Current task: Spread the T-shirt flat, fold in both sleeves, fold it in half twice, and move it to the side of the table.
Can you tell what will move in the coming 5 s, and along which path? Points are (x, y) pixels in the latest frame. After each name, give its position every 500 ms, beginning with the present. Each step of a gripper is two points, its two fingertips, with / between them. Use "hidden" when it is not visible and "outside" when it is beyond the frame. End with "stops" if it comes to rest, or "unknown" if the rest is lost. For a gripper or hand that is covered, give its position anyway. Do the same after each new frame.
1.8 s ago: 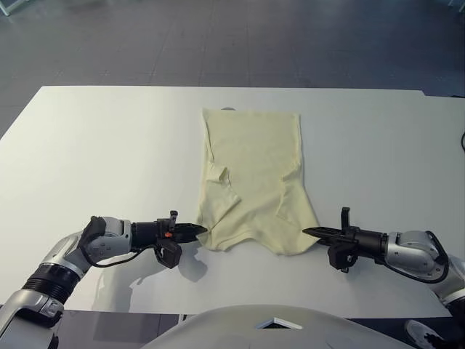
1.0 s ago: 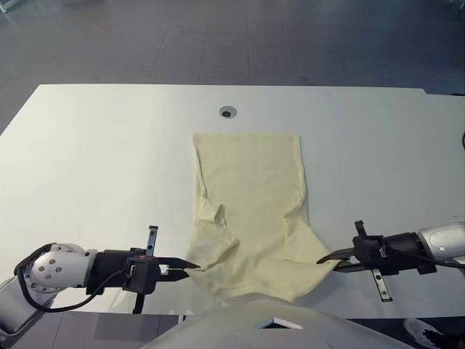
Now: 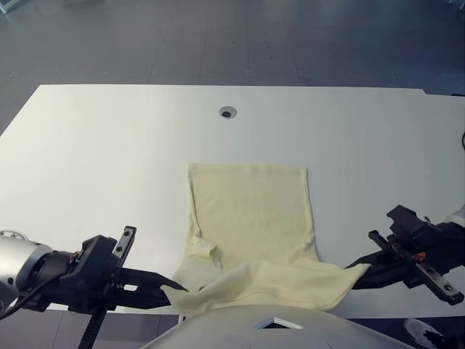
pale yellow T-shirt: (256, 242) (249, 220) (248, 217) (249, 213) (250, 211) (251, 209) (247, 206) (242, 203) (239, 199) (236, 193) (234, 187)
left gripper: (188, 291)/(185, 295) (182, 214)/(179, 219) (193, 182)/(192, 188) (203, 172)/(203, 177) (195, 152)/(201, 160) (187, 131)/(200, 143) (186, 143)/(193, 164) (186, 155)/(185, 185) (186, 162)/(180, 198) (187, 148)/(181, 183) (187, 134)/(182, 168)
right gripper: (344, 269)/(347, 274) (325, 199)/(327, 205) (307, 181)/(308, 186) (302, 172)/(303, 177) (301, 161)/(300, 164) (300, 150)/(297, 152) (298, 159)/(298, 174) (296, 169)/(298, 195) (294, 176)/(298, 212) (290, 171)/(293, 208) (287, 167)/(288, 204)

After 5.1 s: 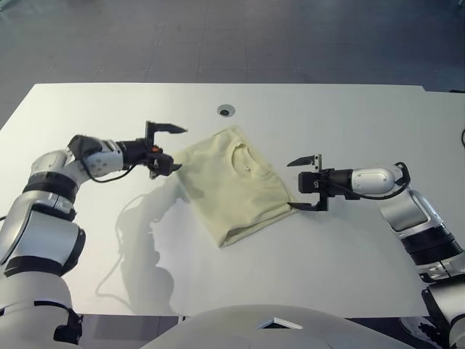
pale yellow T-shirt: (234, 186) (235, 195) (235, 198) (235, 199) (235, 199) (236, 199) (237, 198) (241, 207) (245, 218) (245, 216) (244, 211)
left gripper: (187, 131)/(182, 165) (185, 129)/(182, 162) (194, 120)/(190, 152) (182, 167)/(186, 204) (181, 190)/(182, 228) (187, 204)/(186, 235) (195, 218)/(192, 238) (198, 231)/(195, 244) (201, 244)/(198, 249) (201, 226)/(198, 230) (200, 200)/(198, 204)
right gripper: (286, 166)/(287, 203) (271, 189)/(279, 228) (270, 194)/(274, 238) (288, 208)/(293, 252) (280, 217)/(283, 259) (274, 221)/(277, 254) (269, 224)/(274, 246) (274, 238)/(280, 252) (282, 255)/(288, 261) (282, 231)/(286, 236) (280, 197)/(282, 203)

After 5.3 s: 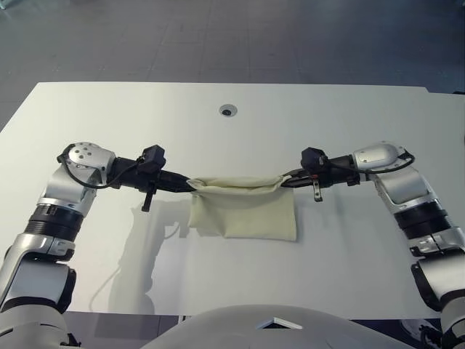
pale yellow T-shirt: (243, 208) (246, 201) (246, 201) (246, 201) (246, 201) (246, 200) (246, 195) (256, 174) (327, 165) (371, 159) (373, 161)
left gripper: (199, 184)/(198, 188) (195, 167)/(197, 181) (216, 148)/(224, 170) (220, 174)/(222, 179) (212, 171)/(212, 173) (201, 153)/(203, 156) (158, 98)/(182, 113) (152, 91)/(189, 113) (154, 91)/(193, 111) (147, 92)/(192, 109) (135, 94)/(187, 108)
right gripper: (279, 177)/(279, 183) (274, 165)/(271, 174) (270, 159)/(264, 171) (261, 198)/(260, 201) (265, 201)/(264, 204) (254, 179)/(253, 181) (244, 168)/(243, 170) (248, 161)/(248, 164) (322, 139)/(321, 142) (355, 119)/(343, 124) (339, 110)/(310, 118)

